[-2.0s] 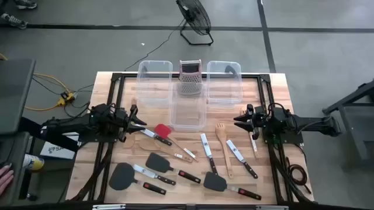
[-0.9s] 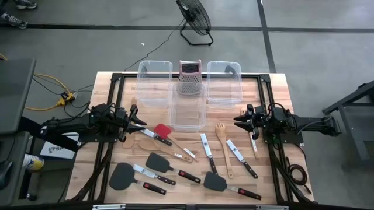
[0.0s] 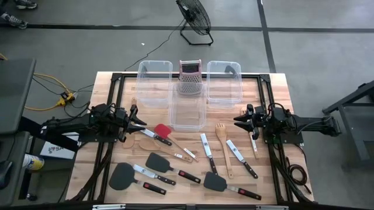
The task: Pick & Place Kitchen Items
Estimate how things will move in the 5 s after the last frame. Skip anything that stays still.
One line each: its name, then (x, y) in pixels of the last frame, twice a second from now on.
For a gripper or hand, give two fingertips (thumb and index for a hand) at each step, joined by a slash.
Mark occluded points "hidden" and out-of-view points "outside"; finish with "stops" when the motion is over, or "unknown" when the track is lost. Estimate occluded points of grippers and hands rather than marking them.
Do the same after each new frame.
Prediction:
robot's right gripper: (234, 123)/(234, 119) (234, 123)/(234, 119) (234, 123)/(234, 119) (234, 121)/(234, 117) (234, 114)/(235, 110) (235, 109)/(236, 106) (238, 110)/(240, 108) (241, 125)/(243, 124) (246, 129)/(249, 128) (247, 129)/(250, 128) (244, 129)/(246, 128)

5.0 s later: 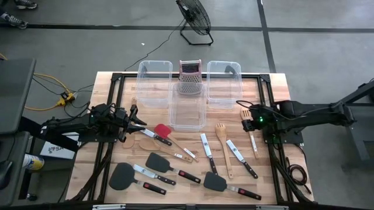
robot's right gripper: (244, 129)/(246, 128) (247, 131)/(249, 130) (251, 131)/(254, 130) (252, 133)/(257, 132) (251, 130)/(261, 129) (249, 130)/(259, 130) (250, 132)/(258, 132) (247, 135)/(256, 133) (246, 135)/(254, 132) (244, 131)/(247, 130) (243, 129)/(246, 129)

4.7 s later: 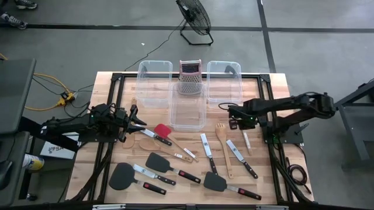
wooden fork: (243, 130) (243, 130) (242, 130) (241, 130) (242, 137) (239, 138) (223, 114) (220, 77) (220, 66) (220, 69) (220, 74)
hand on the right: outside outside outside outside outside outside outside outside (257, 209)/(258, 197) (254, 207)/(254, 196) (248, 205)/(248, 194)
robot's right gripper: (243, 129)/(245, 129) (241, 130)/(247, 129) (240, 132)/(246, 131) (243, 133)/(245, 133) (248, 140)/(251, 139) (238, 144)/(240, 144) (222, 120)/(223, 120) (218, 83)/(220, 82) (222, 72)/(224, 70) (220, 76)/(222, 75) (221, 81)/(223, 80)

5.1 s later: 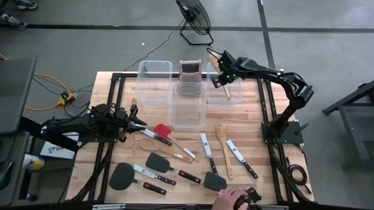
hand on the right: (247, 204)/(247, 194) (245, 206)/(246, 195) (245, 206)/(246, 197) (250, 208)/(252, 201) (257, 209)/(261, 208) outside outside outside outside outside outside
robot's right gripper: (221, 81)/(223, 80) (220, 83)/(223, 82) (220, 86)/(222, 84) (218, 84)/(224, 80) (230, 89)/(236, 84) (245, 122)/(253, 118) (248, 153)/(255, 148) (244, 162)/(250, 156) (242, 164)/(248, 158) (243, 163)/(247, 160) (243, 161)/(245, 160)

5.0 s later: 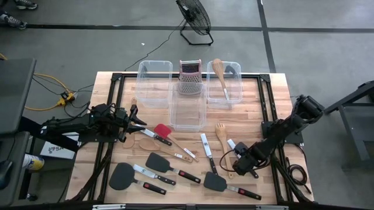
metal icing spatula with black handle: (243, 159) (235, 152) (218, 116) (198, 97) (187, 95) (189, 95) (192, 95) (192, 98) (193, 100) (190, 105) (186, 111)
robot's right gripper: (243, 161)/(245, 160) (235, 155)/(236, 153) (217, 120)/(219, 118) (197, 101)/(198, 100) (188, 101)/(189, 99) (188, 102)/(189, 101) (192, 100)/(193, 99) (191, 102)/(192, 101) (192, 105)/(193, 104) (192, 107)/(194, 105) (190, 106)/(193, 102)

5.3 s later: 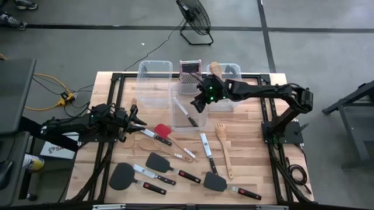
robot's right gripper: (191, 102)/(194, 98) (202, 102)/(205, 97) (214, 116)/(217, 111) (221, 135)/(226, 131) (219, 155)/(224, 151) (212, 159)/(217, 155) (212, 161)/(217, 156) (210, 162)/(217, 154) (209, 162)/(217, 154) (210, 162)/(218, 155) (212, 162)/(220, 154)

